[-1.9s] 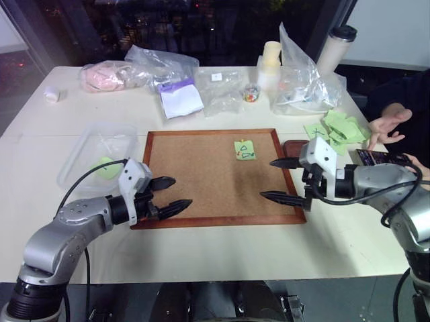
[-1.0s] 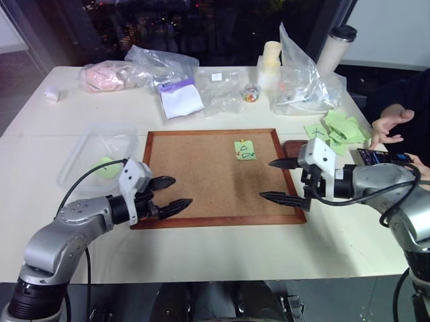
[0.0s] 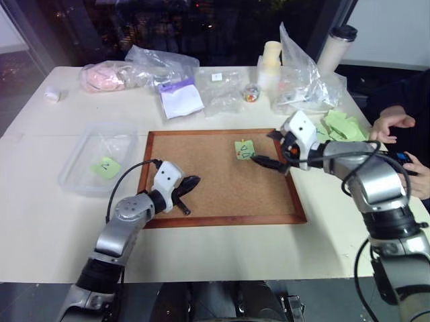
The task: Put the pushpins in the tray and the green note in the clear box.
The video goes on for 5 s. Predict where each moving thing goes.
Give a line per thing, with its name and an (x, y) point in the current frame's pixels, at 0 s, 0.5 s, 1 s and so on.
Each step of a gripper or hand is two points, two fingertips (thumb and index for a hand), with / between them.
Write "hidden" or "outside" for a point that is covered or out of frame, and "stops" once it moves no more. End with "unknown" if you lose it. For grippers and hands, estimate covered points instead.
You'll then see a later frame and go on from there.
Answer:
smartphone: (387, 161) (385, 160) (384, 159) (379, 156) (380, 158) (381, 158) stops
right gripper: (251, 157)/(266, 135) (234, 147)/(245, 135) (232, 145)/(241, 137) (236, 142)/(239, 139) (243, 125)/(245, 123) (295, 146)/(297, 144) (276, 146)/(288, 139) (245, 156)/(261, 145) (245, 154)/(255, 148) (247, 153)/(251, 150) (255, 143)/(257, 141)
hand on the left: (414, 123)/(370, 144) (421, 140)/(379, 154) (424, 143)/(375, 148) (405, 148)/(363, 145) (387, 144)/(359, 148) (402, 151)/(366, 146) (403, 153)/(381, 151) (413, 138)/(404, 138) (395, 128)/(381, 127) (387, 136)/(375, 130) (387, 144)/(378, 133)
hand on the right: (405, 152)/(393, 174) (404, 151)/(385, 173) (409, 155)/(394, 171) (408, 153)/(393, 162) outside outside outside outside outside outside outside

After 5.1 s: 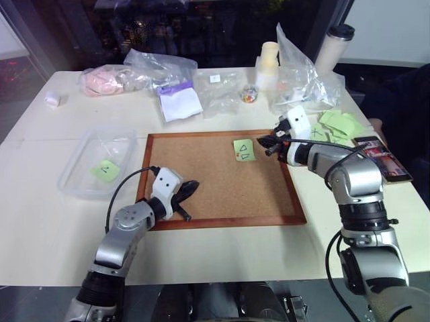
green note with drawn shapes: (245, 150) (245, 150) (245, 150) (244, 150) (243, 150) (241, 147) (240, 140) (248, 146) (246, 155) (241, 161) (237, 165)
left gripper: (200, 183)/(198, 181) (200, 183)/(198, 181) (200, 183)/(198, 181) (200, 183)/(198, 181) (199, 184)/(197, 182) (199, 184)/(197, 182) (201, 184)/(199, 182) (198, 180)/(196, 178) (219, 168)/(216, 167) (240, 160)/(235, 159) (238, 160)/(236, 159)
right gripper: (257, 140)/(259, 138) (304, 148)/(306, 147) (293, 152)/(312, 141) (245, 153)/(263, 142) (231, 158)/(242, 151) (236, 156)/(238, 154) (236, 149)/(238, 147) (243, 157)/(245, 155) (242, 167)/(244, 165) (237, 173)/(238, 171) (250, 160)/(251, 158)

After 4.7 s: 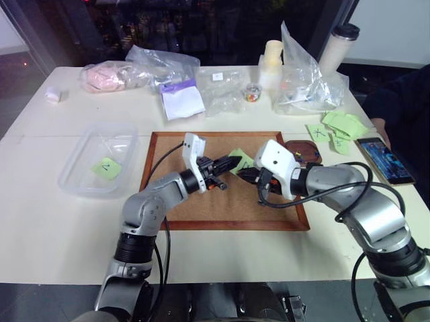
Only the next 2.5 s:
green note with drawn shapes: (241, 162) (235, 167) (228, 172) (214, 170) (184, 153) (134, 127)
left gripper: (242, 158)/(240, 156) (235, 161)/(233, 160) (227, 165)/(225, 163) (214, 162)/(211, 161) (182, 145)/(180, 143) (132, 120)/(130, 119)
right gripper: (236, 174)/(238, 172) (259, 151)/(261, 149) (283, 137)/(285, 135) (295, 149)/(304, 144) (270, 158)/(286, 143) (238, 176)/(248, 152)

